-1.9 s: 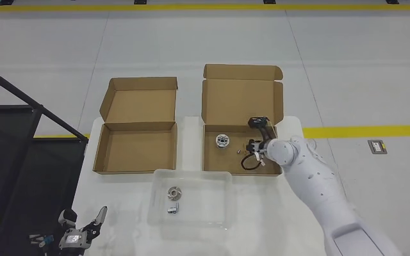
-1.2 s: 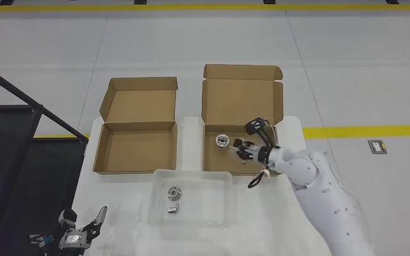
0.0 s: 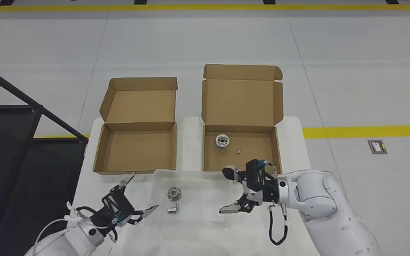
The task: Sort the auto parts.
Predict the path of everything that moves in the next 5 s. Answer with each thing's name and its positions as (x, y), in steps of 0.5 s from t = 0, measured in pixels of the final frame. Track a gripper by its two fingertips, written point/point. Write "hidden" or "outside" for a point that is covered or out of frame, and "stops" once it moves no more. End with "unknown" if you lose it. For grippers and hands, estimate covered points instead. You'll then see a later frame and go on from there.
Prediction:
robot's left gripper: (131, 171)/(159, 209) (137, 171)/(162, 210) (164, 171)/(168, 213) (172, 173)/(169, 214) (177, 173)/(169, 211) (177, 177)/(169, 207) (176, 180)/(170, 211) (176, 183)/(171, 207) (175, 184)/(171, 201) (177, 184)/(173, 202) (177, 188)/(174, 200)
robot's right gripper: (221, 214)/(224, 169) (220, 216)/(223, 170) (228, 207)/(238, 163) (239, 207)/(250, 162) stops

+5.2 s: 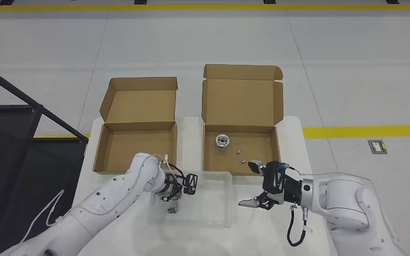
round metal flange: (174, 193) (164, 176) (154, 158) (145, 151) (135, 145) (131, 147) (133, 152) stops
robot's left gripper: (177, 190)/(176, 197) (183, 182)/(182, 188) (155, 152)/(156, 159) (150, 148)/(152, 155) (134, 138)/(137, 144) (131, 144)/(133, 150) (133, 149)/(135, 154) (132, 144)/(139, 159) (132, 129)/(139, 152) (144, 129)/(149, 151) (157, 144)/(154, 175)

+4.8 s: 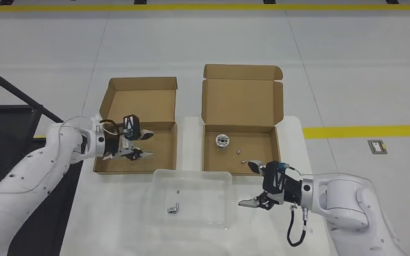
robot's left gripper: (151, 132)/(154, 158) (162, 168)/(150, 207) (172, 184)/(152, 227) (172, 181)/(155, 224) (178, 184)/(164, 220) (177, 193)/(168, 217) (175, 197)/(168, 217) (176, 197)/(171, 221) (173, 186)/(167, 224) (169, 188)/(168, 226) (168, 196)/(167, 225)

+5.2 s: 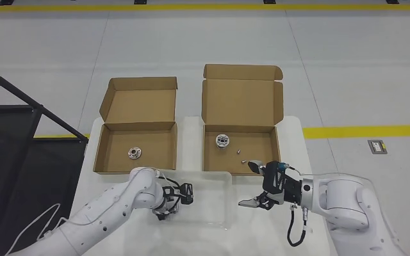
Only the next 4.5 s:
small metal bracket: (173, 209) (173, 209) (173, 207) (171, 195) (156, 171) (140, 156) (144, 157) (150, 153) stops
robot's left gripper: (168, 198)/(168, 223) (172, 204)/(172, 219) (172, 210)/(172, 213) (173, 197)/(173, 200) (156, 163)/(158, 167) (142, 148)/(144, 151) (145, 149)/(146, 152) (152, 148)/(154, 151) (153, 152)/(154, 154) (151, 148)/(157, 159)

